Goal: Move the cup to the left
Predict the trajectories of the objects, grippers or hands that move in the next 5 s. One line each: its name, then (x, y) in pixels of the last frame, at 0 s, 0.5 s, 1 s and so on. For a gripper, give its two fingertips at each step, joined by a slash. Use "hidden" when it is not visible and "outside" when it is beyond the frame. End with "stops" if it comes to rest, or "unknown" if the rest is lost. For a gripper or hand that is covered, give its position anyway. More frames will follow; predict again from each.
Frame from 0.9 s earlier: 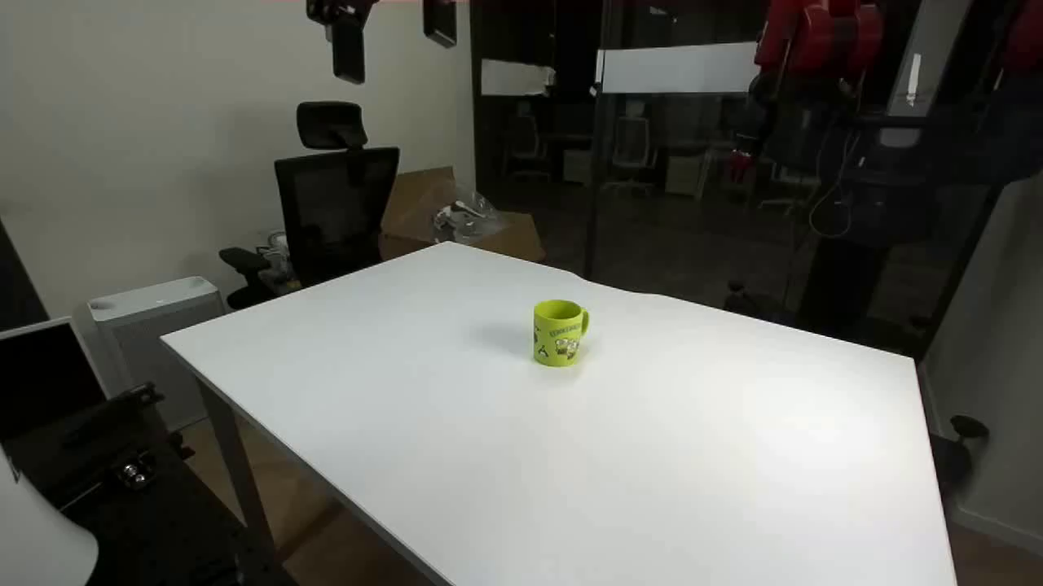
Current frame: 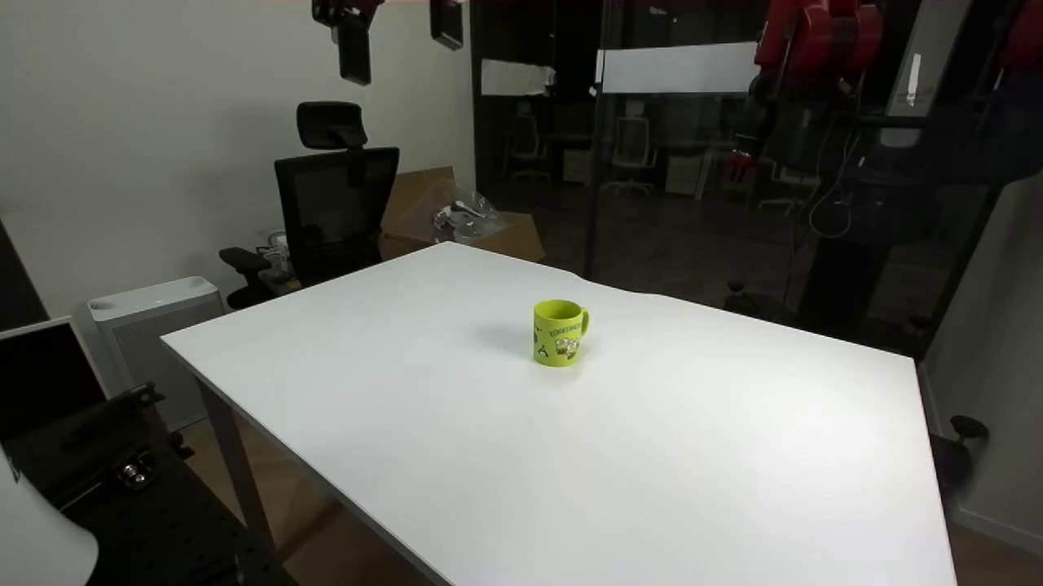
gripper: (449, 46)/(364, 81) (534, 82)/(442, 111) (535, 91)/(446, 116) (535, 113)/(452, 137) (552, 151)/(480, 168) (569, 182)/(504, 196) (557, 189)/(504, 206) (543, 195)/(492, 208) (524, 236)/(470, 239) (532, 255)/(478, 259) (555, 269)/(501, 277)

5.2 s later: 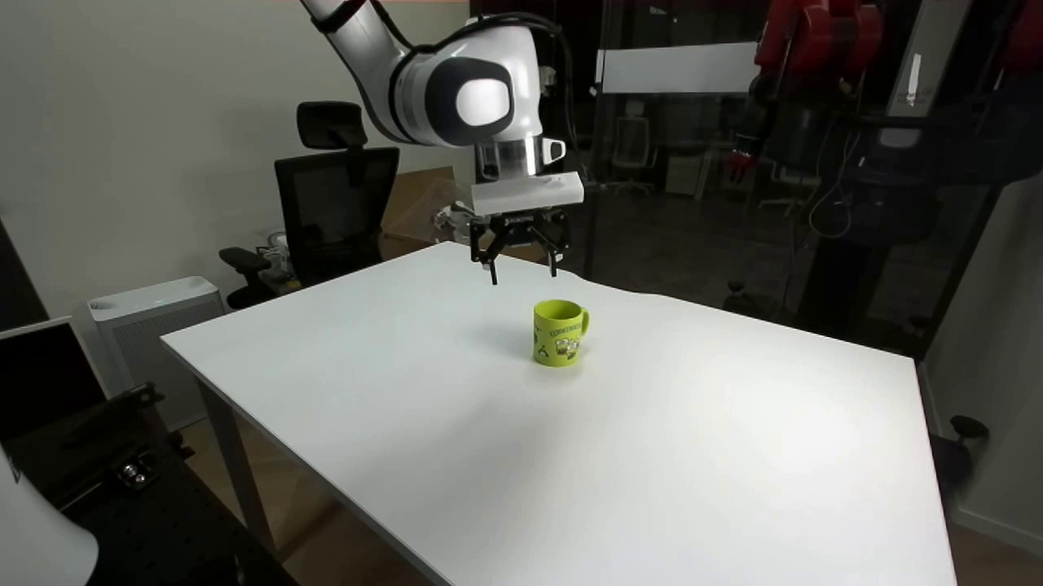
green cartoon mug: (559, 332) (559, 332) (559, 332) (559, 332) (564, 332) (575, 331) (556, 322) (503, 307) (447, 293) stops
gripper: (552, 273)/(499, 281) (560, 287)/(511, 298) (567, 306)/(523, 317) (558, 317)/(516, 327) (560, 326)/(537, 332) (561, 328)/(556, 329) (548, 323)/(544, 324) (476, 299)/(472, 300) (432, 289)/(428, 290) (445, 290)/(433, 294) (460, 278)/(431, 288)

